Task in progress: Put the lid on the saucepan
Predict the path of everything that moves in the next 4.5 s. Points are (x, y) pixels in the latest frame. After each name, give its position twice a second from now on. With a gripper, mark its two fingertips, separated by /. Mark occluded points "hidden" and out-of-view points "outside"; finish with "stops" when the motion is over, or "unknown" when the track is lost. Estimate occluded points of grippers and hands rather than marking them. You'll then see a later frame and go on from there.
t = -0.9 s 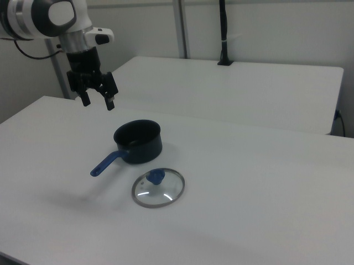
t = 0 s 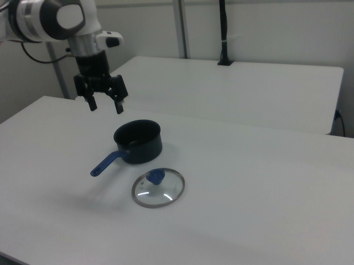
glass lid with blue knob: (158, 187) (158, 187) (158, 187) (158, 187) (162, 165) (167, 141) (152, 131) (137, 124) (136, 127) (136, 130)
robot gripper: (93, 110)/(120, 113) (122, 143)/(150, 145) (139, 165)/(166, 168) (144, 178)/(169, 181) (150, 158)/(171, 161) (155, 134)/(172, 137) (140, 125)/(156, 127) (125, 119)/(140, 119) (123, 121)/(140, 121) (122, 122)/(141, 122)

